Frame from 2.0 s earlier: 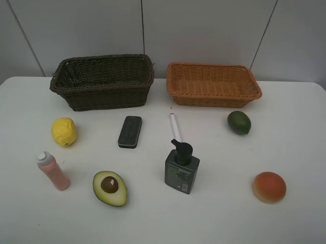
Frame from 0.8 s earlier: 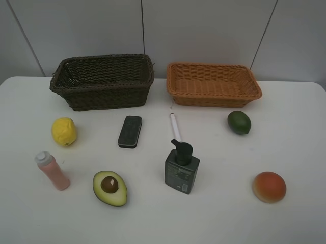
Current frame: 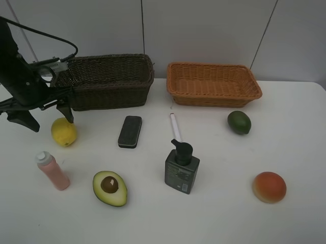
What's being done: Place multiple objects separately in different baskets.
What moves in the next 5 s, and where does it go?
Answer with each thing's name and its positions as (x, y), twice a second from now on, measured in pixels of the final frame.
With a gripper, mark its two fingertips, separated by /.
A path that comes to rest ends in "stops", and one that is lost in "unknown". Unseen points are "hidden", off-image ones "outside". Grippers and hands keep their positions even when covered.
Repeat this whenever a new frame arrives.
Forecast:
yellow lemon: (64, 132) (64, 132) (68, 129) (111, 102) (155, 74) (197, 49) (194, 75) (192, 81) stops
left gripper: (38, 131)/(72, 123) (48, 137)/(79, 128) (57, 134)/(84, 126) (105, 105)/(125, 98) (153, 76)/(167, 69) (199, 48)/(207, 43) (197, 57)/(209, 58) (167, 51)/(198, 51) (84, 65)/(126, 67) (3, 159)/(53, 157) (7, 167)/(63, 159)

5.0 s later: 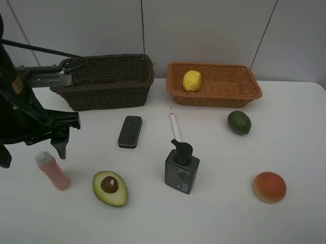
pink bottle with white cap: (53, 171) (53, 171) (53, 171) (54, 171) (53, 172) (68, 110) (104, 53) (123, 47) hidden hidden hidden
left gripper: (7, 168)/(64, 159) (16, 173)/(69, 161) (25, 174)/(73, 162) (41, 179)/(79, 170) (44, 181)/(64, 177) (59, 117)/(79, 116) (98, 60)/(114, 57) (118, 53)/(132, 50) (119, 58)/(138, 55) (111, 69)/(138, 68) (110, 95)/(139, 96)

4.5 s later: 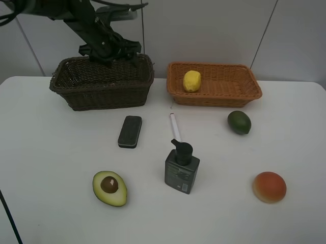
black board eraser: (130, 132) (130, 132) (130, 132) (121, 121) (100, 97) (79, 74) (73, 69) (80, 80) (85, 87) hidden hidden
left gripper: (111, 68)/(138, 67) (110, 94)/(139, 95) (110, 120)/(140, 122) (105, 122)/(133, 123) (86, 99)/(112, 99) (68, 76)/(91, 75) (54, 77)/(79, 74) (42, 95)/(75, 92) (42, 122)/(82, 118) (67, 166)/(111, 161) (82, 193)/(127, 188)

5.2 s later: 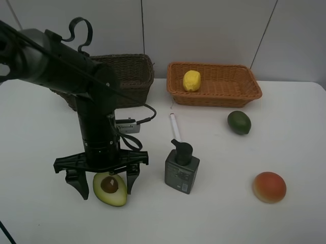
avocado half: (110, 189) (111, 189) (112, 190) (165, 106) (207, 51) (217, 82) (218, 84) stops
left gripper: (86, 199)/(129, 194) (94, 200)/(134, 194) (96, 200)/(128, 197) (158, 113)/(178, 109) (205, 52)/(216, 46) (201, 70)/(210, 65) (156, 60)/(179, 61) (75, 63)/(97, 64) (0, 75)/(8, 72) outside outside

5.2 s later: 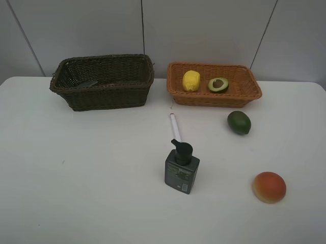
dark green lime: (239, 123) (239, 123) (239, 123) (239, 123) (239, 123) (240, 123) (245, 105) (245, 73) (239, 83) stops
right gripper: outside outside outside (243, 111)/(280, 109) (229, 123)/(262, 119) (226, 134)/(249, 130) (233, 118)/(253, 114) (234, 84)/(254, 80) (227, 89)/(256, 87) (238, 128)/(272, 124) (249, 166)/(288, 161)

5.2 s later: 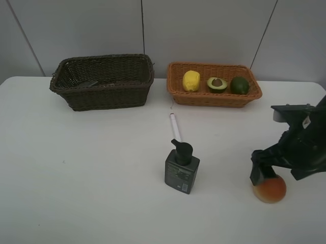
orange-red peach: (269, 187) (269, 188) (269, 189) (268, 138) (238, 87) (212, 81) (205, 88) stops
right gripper: (254, 185)/(296, 179) (256, 194)/(291, 189) (258, 204)/(286, 198) (257, 154)/(283, 150) (228, 99)/(249, 95) (205, 81)/(227, 77) (191, 75)/(222, 72) (173, 103)/(206, 96) (159, 144)/(189, 131) (164, 142)/(183, 133) (172, 139)/(179, 135)

